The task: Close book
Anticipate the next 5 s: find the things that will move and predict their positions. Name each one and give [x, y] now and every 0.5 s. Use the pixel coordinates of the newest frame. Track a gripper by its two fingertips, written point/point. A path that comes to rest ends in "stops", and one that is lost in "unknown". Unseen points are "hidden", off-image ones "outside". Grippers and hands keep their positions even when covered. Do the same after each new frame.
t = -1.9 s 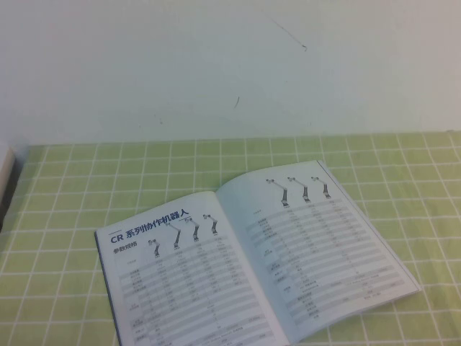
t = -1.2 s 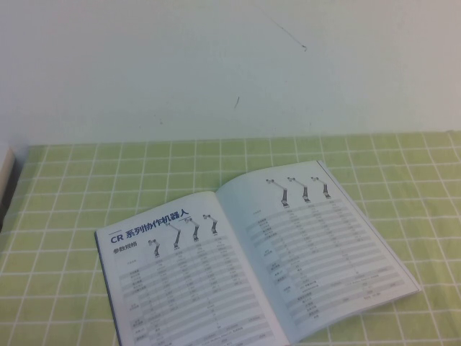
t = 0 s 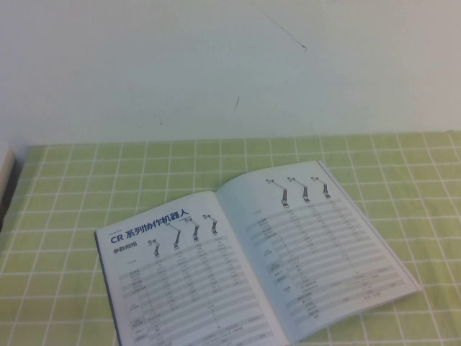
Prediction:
left gripper: outside outside outside outside outside outside [85, 290]/[85, 300] [96, 300]/[92, 311] [122, 302]/[117, 310] [116, 310]/[113, 316] [109, 314]/[105, 319]
right gripper: outside outside outside outside outside outside [326, 241]/[333, 248] [313, 264]/[320, 271] [314, 260]/[322, 267] stops

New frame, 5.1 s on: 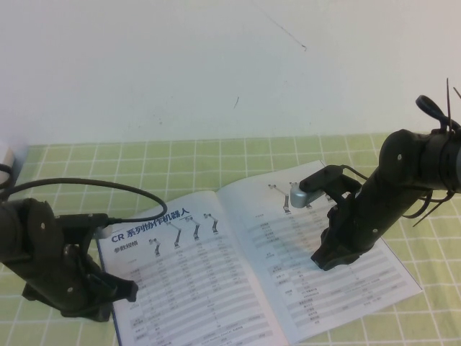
book with dark blue cover: [251, 267] [251, 267] [251, 267] [251, 267] [254, 265] [265, 258] [293, 238] [313, 237] [324, 248] stops
left gripper: [107, 315]/[104, 319] [105, 317]/[101, 321] [109, 310]/[105, 313] [105, 316]/[100, 319] [118, 309]/[114, 313] [151, 299]/[147, 303] [214, 222]/[213, 228] [246, 197]/[246, 204] [256, 179]/[253, 188] [169, 150]/[182, 183] [128, 182]/[142, 245]
right gripper: [313, 259]/[323, 268] [313, 259]/[323, 268] [313, 259]/[323, 268] [313, 259]/[323, 268] [314, 259]/[323, 268] [314, 259]/[323, 268] [321, 260]/[329, 269] [388, 186]/[399, 196] outside outside outside

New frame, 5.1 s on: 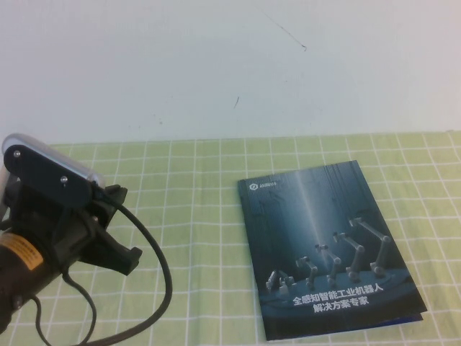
left gripper: [124, 191]/[136, 260] [110, 192]/[123, 265] [59, 197]/[72, 285] outside outside outside outside outside outside outside outside

